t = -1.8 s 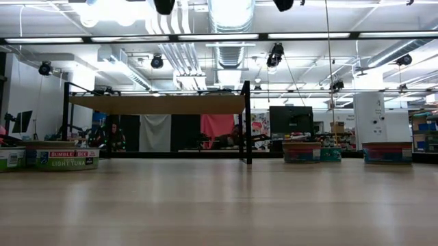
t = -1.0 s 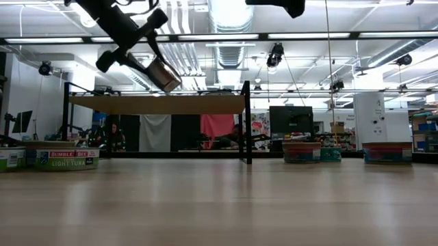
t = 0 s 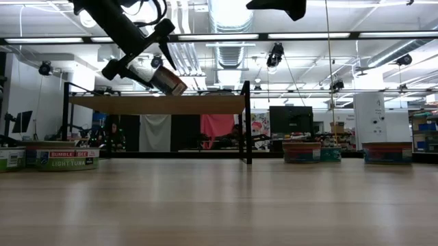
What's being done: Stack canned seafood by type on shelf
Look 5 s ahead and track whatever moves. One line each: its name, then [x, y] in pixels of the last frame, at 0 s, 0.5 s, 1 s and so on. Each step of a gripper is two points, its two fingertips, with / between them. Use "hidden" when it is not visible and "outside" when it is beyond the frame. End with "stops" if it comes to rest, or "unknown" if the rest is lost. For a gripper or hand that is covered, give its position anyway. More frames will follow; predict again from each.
red and blue seafood can: [168, 81] [174, 85] [177, 87] [177, 87] [177, 87] [173, 87] [167, 86] [164, 86] stops
robot's left gripper: [155, 87]/[175, 70] [155, 88]/[177, 69] [148, 74]/[170, 56] [174, 55]/[177, 49] [175, 70]/[175, 70] [169, 79]/[169, 79] [159, 76]/[159, 76] [172, 44]/[172, 44] outside outside outside
robot's right gripper: outside/[246, 7] outside/[246, 7] outside/[249, 12] outside/[249, 14] outside/[249, 14] outside/[249, 14] outside/[249, 14] outside/[254, 22] [274, 52]/[297, 72] [283, 74]/[293, 80] [301, 110]/[301, 110]

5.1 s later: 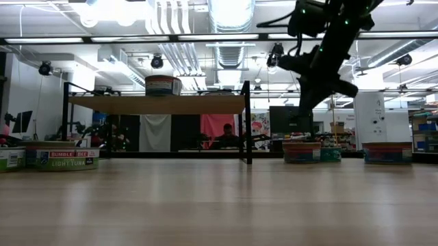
red and blue seafood can: [302, 152] [301, 153] [301, 153] [308, 154] [314, 156] stops
robot's left gripper: outside outside outside outside outside outside [248, 48]/[248, 48] [296, 68]/[296, 68] [296, 101]/[296, 101] [300, 101]/[300, 101] [305, 127]/[305, 127]
robot's right gripper: [301, 115]/[302, 115] [304, 132]/[304, 132] [306, 146]/[307, 146] [317, 147]/[317, 147] [297, 114]/[297, 114] [322, 92]/[322, 92] [348, 93]/[348, 94] [363, 132]/[363, 132] [361, 133]/[362, 133] [347, 134]/[348, 134] [350, 134]/[350, 134]

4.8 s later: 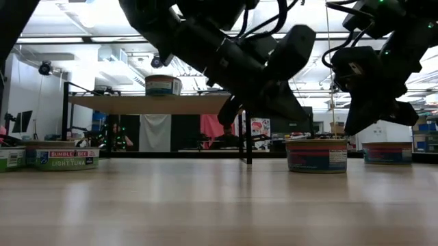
red and blue seafood can: [317, 156] [317, 156] [316, 156] [315, 156] [313, 156] [313, 154] [313, 151] [309, 147] [305, 142] [300, 140] [297, 125]
robot's left gripper: [305, 116]/[305, 116] [303, 131]/[303, 131] [299, 137]/[299, 137] [299, 139]/[299, 139] [298, 141]/[298, 141] [297, 142]/[297, 142] [297, 143]/[297, 143] [296, 146]/[296, 146] [294, 149]/[294, 149] [294, 152]/[294, 152] [288, 133]/[288, 133]
robot's right gripper: [349, 134]/[350, 134] [349, 130]/[352, 132] [334, 117]/[348, 133] [325, 128]/[342, 148] [324, 130]/[341, 150] [324, 128]/[341, 150] [323, 127]/[341, 150] [321, 126]/[339, 150] [315, 123]/[327, 146] [306, 130]/[310, 149] [305, 122]/[308, 137]

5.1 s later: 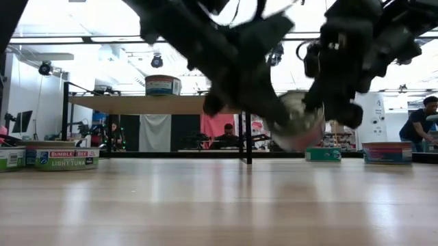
red and blue seafood can: [296, 122] [277, 51] [264, 25] [261, 8] [256, 0] hidden hidden hidden hidden hidden [165, 48]
robot's left gripper: [286, 116]/[286, 116] [255, 41]/[255, 41] [229, 4]/[229, 4] outside outside outside outside outside outside outside [167, 51]/[174, 39]
robot's right gripper: [304, 106]/[307, 122] [284, 35]/[287, 57] [271, 9]/[271, 32] outside outside outside outside outside outside outside/[246, 22] outside/[255, 30]

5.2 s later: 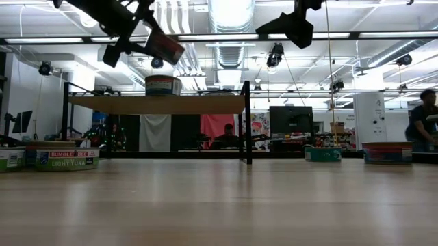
red and blue seafood can: [165, 48] [163, 57] [163, 61] [162, 61] [161, 61] [160, 62] [162, 61] [161, 61] [161, 62] stops
robot's left gripper: [162, 56]/[169, 43] [159, 65]/[166, 53] [160, 70]/[168, 58] [159, 71]/[168, 59] [157, 73]/[168, 58] [156, 75]/[170, 56] [160, 70]/[172, 51] [157, 73]/[170, 53] [157, 74]/[171, 53] [159, 71]/[172, 49] [166, 78]/[180, 56]
robot's right gripper: outside/[256, 31] outside/[256, 33] [253, 1]/[257, 35] [253, 0]/[258, 36] [253, 0]/[258, 36] [253, 0]/[258, 36] [253, 0]/[258, 36] [254, 3]/[259, 39] stops

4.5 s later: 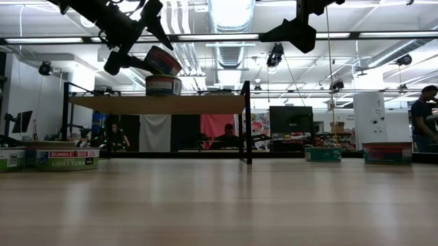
robot's left gripper: [159, 71]/[172, 49] [166, 78]/[180, 56] [163, 78]/[178, 56] [161, 80]/[176, 59] [164, 77]/[178, 56] [157, 77]/[174, 57] [151, 75]/[171, 57] [149, 79]/[171, 62] [148, 79]/[170, 63] [150, 78]/[172, 61] [151, 77]/[172, 60]

